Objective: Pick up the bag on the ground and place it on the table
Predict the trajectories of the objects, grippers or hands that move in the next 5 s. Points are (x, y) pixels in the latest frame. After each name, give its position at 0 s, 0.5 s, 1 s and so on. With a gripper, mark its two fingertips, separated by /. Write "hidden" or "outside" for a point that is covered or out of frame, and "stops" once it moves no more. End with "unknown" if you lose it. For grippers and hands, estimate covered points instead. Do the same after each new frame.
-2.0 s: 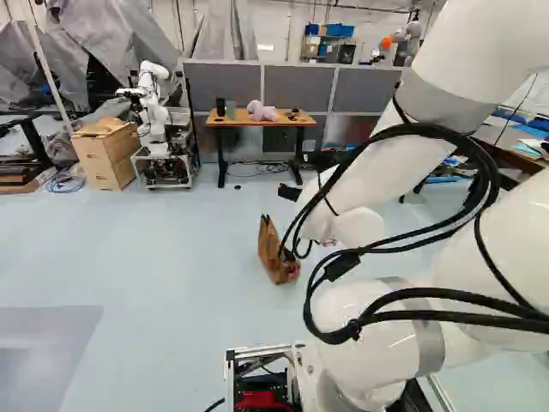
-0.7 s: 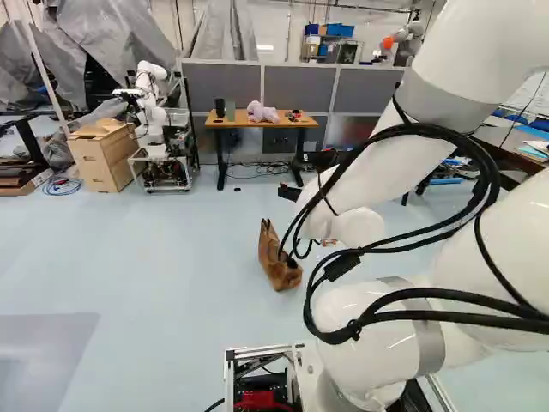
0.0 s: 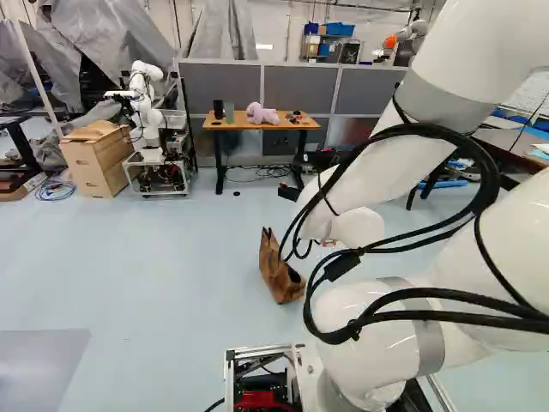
brown paper bag: (280, 269) (281, 276) (282, 285) (284, 292) stops
robot's right gripper: (284, 185)/(321, 184) (284, 185)/(321, 184) (284, 185)/(321, 184) (284, 184)/(321, 183) (276, 184)/(312, 182) (266, 198)/(300, 195) (259, 215)/(291, 210) (257, 222)/(287, 216) (257, 228)/(287, 223) (257, 235)/(286, 229) (257, 241)/(285, 235)

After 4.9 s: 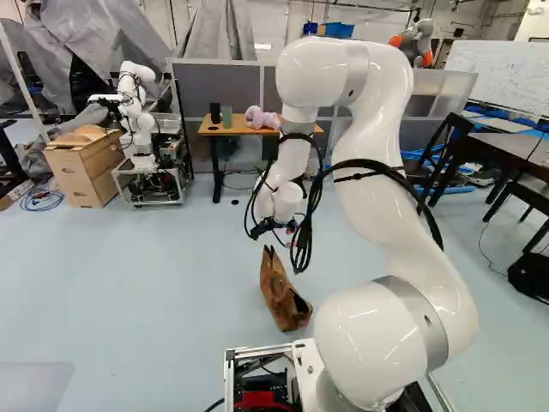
robot's right gripper: (257, 240)/(285, 234) (257, 245)/(285, 240) (257, 251)/(284, 246) (258, 258)/(285, 252) (260, 265)/(287, 259) (262, 271)/(289, 266) (262, 276)/(289, 271) (263, 283)/(287, 273) (263, 288)/(287, 277) (263, 292)/(286, 282) (268, 292)/(280, 287)

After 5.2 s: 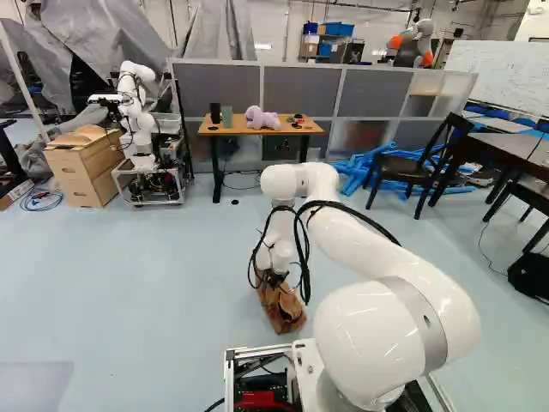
brown paper bag: (280, 299) (276, 296) (274, 292) (274, 288) (274, 283) (275, 279) (276, 273) (277, 271) (279, 270) (281, 268) (284, 267)
robot's right gripper: (272, 290)/(276, 288) (274, 285)/(275, 285) (274, 281)/(275, 280) (275, 276)/(276, 276) (275, 271)/(276, 271) (276, 266)/(276, 266) (276, 261)/(277, 261) (277, 259)/(278, 259) (279, 258)/(280, 257) (281, 257)/(282, 256) (283, 255)/(284, 255)

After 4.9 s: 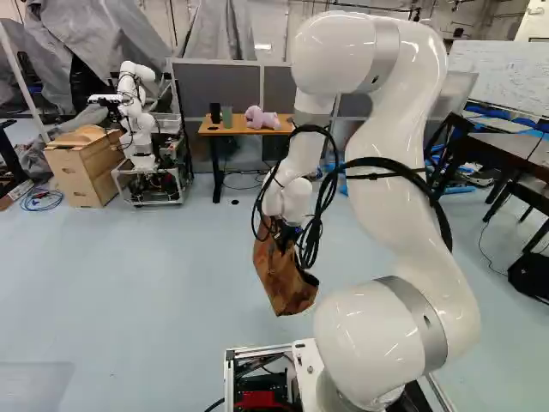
brown paper bag: (283, 268) (286, 266) (289, 262) (293, 256) (297, 250) (300, 242) (303, 233) (305, 226) (306, 222) (307, 221) (310, 218)
robot's right gripper: (283, 256)/(283, 255) (285, 254)/(286, 253) (288, 250)/(289, 250) (291, 245)/(293, 245) (295, 239)/(296, 239) (298, 233)/(299, 232) (301, 224)/(302, 224) (303, 217)/(304, 217) (303, 213)/(305, 213) (303, 212)/(304, 212) (305, 208)/(306, 208)

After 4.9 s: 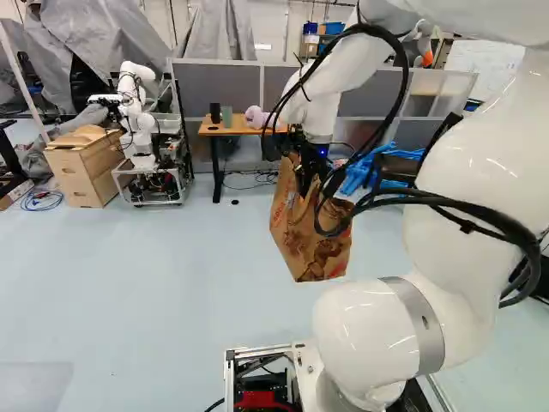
brown paper bag: (310, 219) (313, 211) (315, 200) (317, 188) (320, 175) (322, 162) (323, 148) (325, 133) (327, 117) (326, 113) (326, 111)
robot's right gripper: (305, 209)/(306, 209) (307, 200)/(308, 200) (308, 190)/(309, 190) (309, 179)/(311, 178) (310, 166)/(312, 166) (312, 153)/(313, 153) (313, 139)/(314, 139) (314, 125)/(315, 125) (315, 111)/(317, 111) stops

